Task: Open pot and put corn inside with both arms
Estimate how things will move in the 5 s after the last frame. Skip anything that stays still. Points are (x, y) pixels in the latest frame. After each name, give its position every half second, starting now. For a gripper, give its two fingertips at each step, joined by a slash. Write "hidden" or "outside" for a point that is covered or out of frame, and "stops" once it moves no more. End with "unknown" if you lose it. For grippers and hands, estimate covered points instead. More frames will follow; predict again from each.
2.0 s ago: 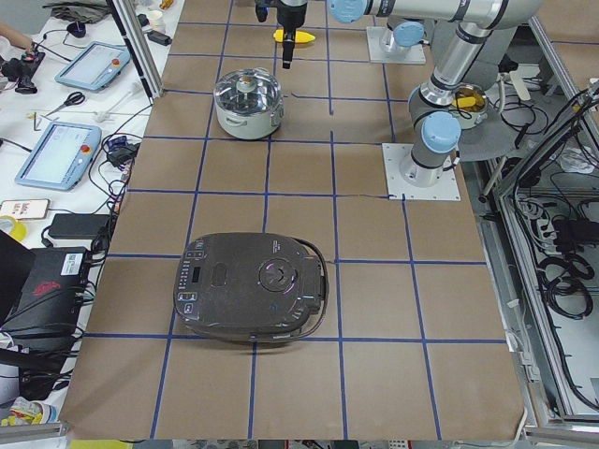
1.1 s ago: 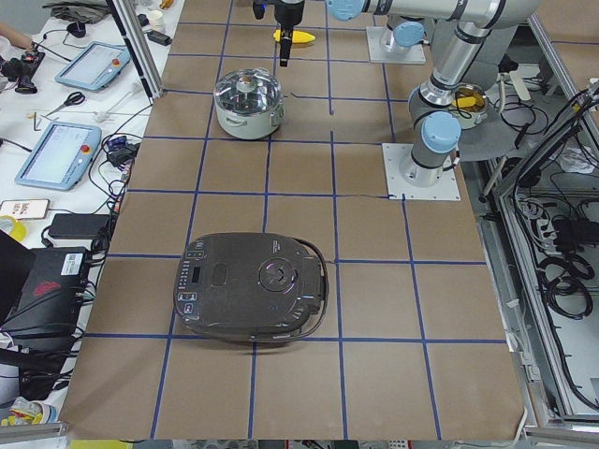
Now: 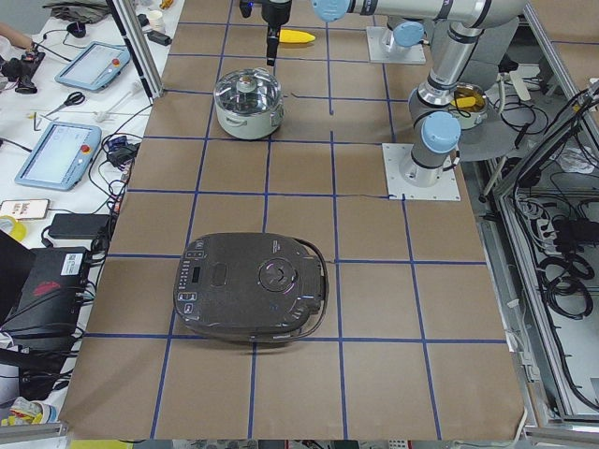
glass pot lid: (247, 91) (247, 91) (247, 91) (247, 91) (247, 91) (247, 91) (247, 91) (245, 90) (242, 89) (239, 88) (237, 125)
robot's left gripper: (270, 67)/(272, 48) (249, 70)/(251, 52) (244, 83)/(243, 65) (241, 90)/(241, 72) (241, 92)/(241, 76) (243, 91)/(243, 77) (244, 91)/(244, 79) (246, 91)/(246, 81) (246, 86)/(246, 77) (240, 80)/(240, 71) (233, 119)/(234, 109)
robot's right gripper: outside outside outside outside outside outside outside outside outside outside (278, 7)/outside

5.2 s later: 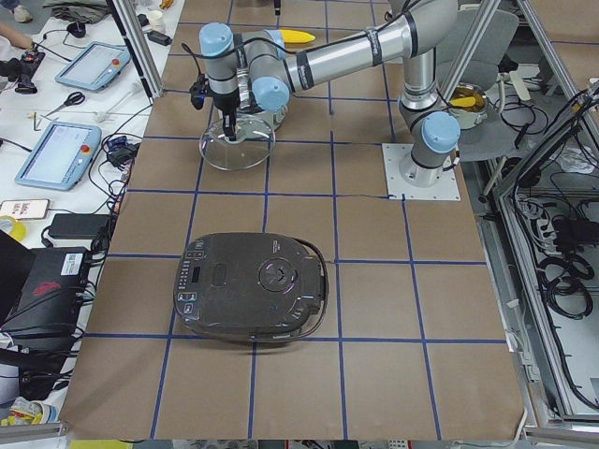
glass pot lid: (237, 142) (243, 163) (249, 183) (253, 188) stops
yellow corn cob: (294, 37) (294, 37) (294, 37) (293, 36) (291, 34) (282, 29) (272, 23) (263, 27) (258, 47) (254, 66) (251, 83)
robot's left gripper: (234, 140)/(234, 129) (241, 183)/(242, 171) (248, 188)/(248, 177) (250, 189)/(249, 177) (253, 190)/(252, 178) (254, 190)/(252, 178) (254, 191)/(251, 177) (250, 181)/(247, 160) (257, 130)/(256, 108) (270, 86)/(271, 65) (275, 80)/(275, 59)
robot's right gripper: (278, 18)/(277, 7) (285, 40)/(284, 29) (290, 46)/(289, 36) (291, 47)/(291, 40) (289, 42)/(289, 38) (279, 30)/(279, 26) (267, 23)/(268, 18) (260, 37)/(262, 32) (254, 62)/(256, 57) (250, 81)/(253, 76) (248, 92)/(250, 87)

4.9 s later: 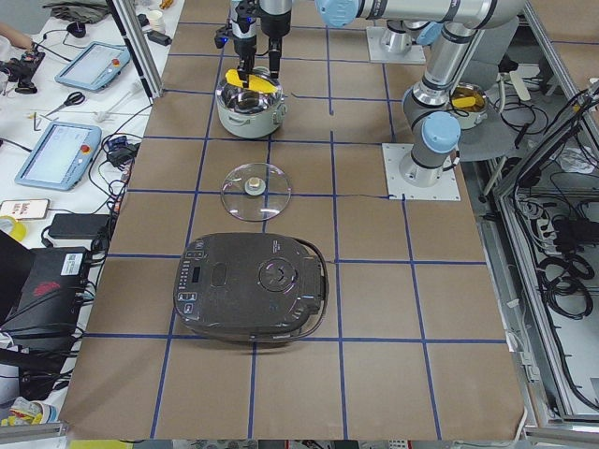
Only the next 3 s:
yellow corn cob: (251, 81) (253, 88) (252, 93) (250, 97) (249, 101) stops
robot's left gripper: (275, 80)/(275, 59) (273, 79)/(274, 59) (273, 74)/(275, 55) (273, 70)/(274, 51) (272, 66)/(273, 48) (277, 58)/(279, 40) (275, 62)/(276, 44)
robot's right gripper: (247, 91)/(250, 86) (249, 97)/(251, 92) (252, 100)/(254, 94) (252, 87)/(256, 73) (259, 41)/(263, 28) (276, 4)/outside outside

